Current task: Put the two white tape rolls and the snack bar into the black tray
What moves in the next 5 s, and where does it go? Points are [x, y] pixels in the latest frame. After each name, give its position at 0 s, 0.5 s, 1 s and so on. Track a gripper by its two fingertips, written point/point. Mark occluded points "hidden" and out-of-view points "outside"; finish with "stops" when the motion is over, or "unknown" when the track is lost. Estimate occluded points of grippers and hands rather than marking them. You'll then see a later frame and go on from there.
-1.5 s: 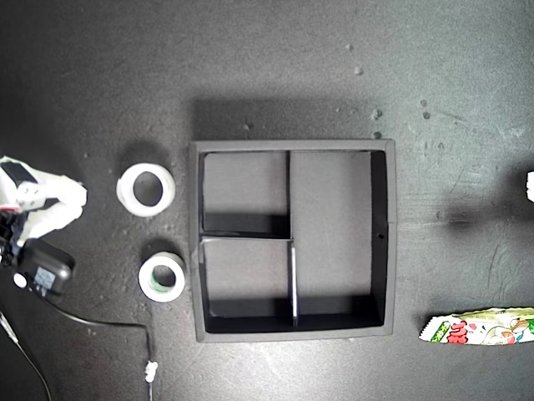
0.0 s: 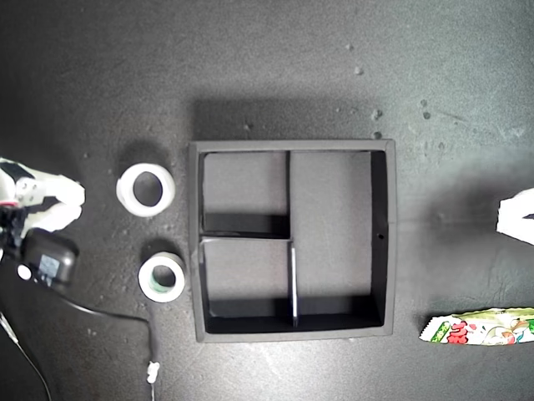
thin white tape roll: [146, 190] [146, 190] [146, 190] [146, 190] [136, 184] [175, 187] [240, 195] [252, 183] [249, 189] stops
colorful wrapped snack bar: [499, 327] [499, 327] [499, 327] [499, 327] [499, 327] [499, 327] [499, 327] [499, 327] [499, 327] [503, 334] [472, 326]
robot's left gripper: [73, 205]/[73, 204] [94, 216]/[94, 216] [114, 226]/[134, 201] [120, 223]/[140, 203] [117, 211]/[132, 194] [144, 205]/[147, 202] [212, 219]/[215, 217] [223, 211]/[232, 204] [199, 201]/[217, 179] [105, 316]/[116, 301] [120, 318]/[133, 305]
robot's right gripper: [487, 222]/[487, 222] [489, 188]/[489, 188] [491, 171]/[491, 171] [486, 194]/[488, 183] [491, 163]/[492, 160] [532, 171]/outside [475, 307]/[459, 281] outside/[505, 367] [512, 371]/[508, 328] [496, 351]/[496, 341] [485, 338]/[486, 335]

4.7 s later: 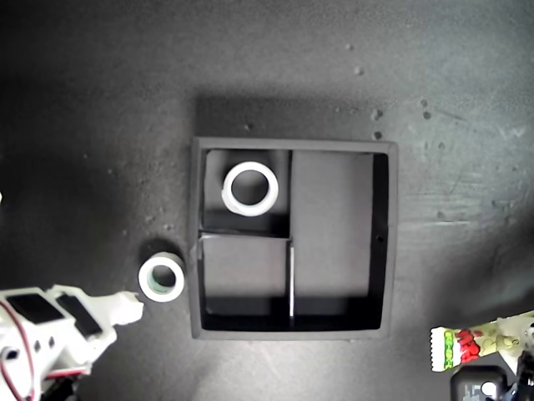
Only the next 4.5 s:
thick white tape roll: [162, 277] [162, 277] [162, 275] [157, 269] [141, 257] [209, 318] [225, 311] [248, 299] [246, 297] [237, 297]
colorful wrapped snack bar: [505, 337] [451, 319] [408, 262] [381, 227] [375, 227] [377, 231] [374, 222] [351, 224] [345, 226] [345, 226]
robot's left gripper: [115, 328]/[126, 314] [138, 316]/[151, 303] [139, 305]/[153, 292] [150, 291]/[158, 283] [131, 273]/[133, 270] [186, 330]/[189, 328] [200, 327]/[202, 325] [228, 320]/[230, 319] [223, 314]/[237, 302] [128, 259]/[128, 257]
robot's right gripper: [504, 348]/[504, 344] [428, 334]/[428, 330] [385, 339]/[385, 334] [365, 191]/[366, 186] [364, 254]/[363, 253] [373, 254]/[370, 254] [370, 243]/[368, 242] [379, 256]/[351, 250] [482, 334]/[482, 334] outside

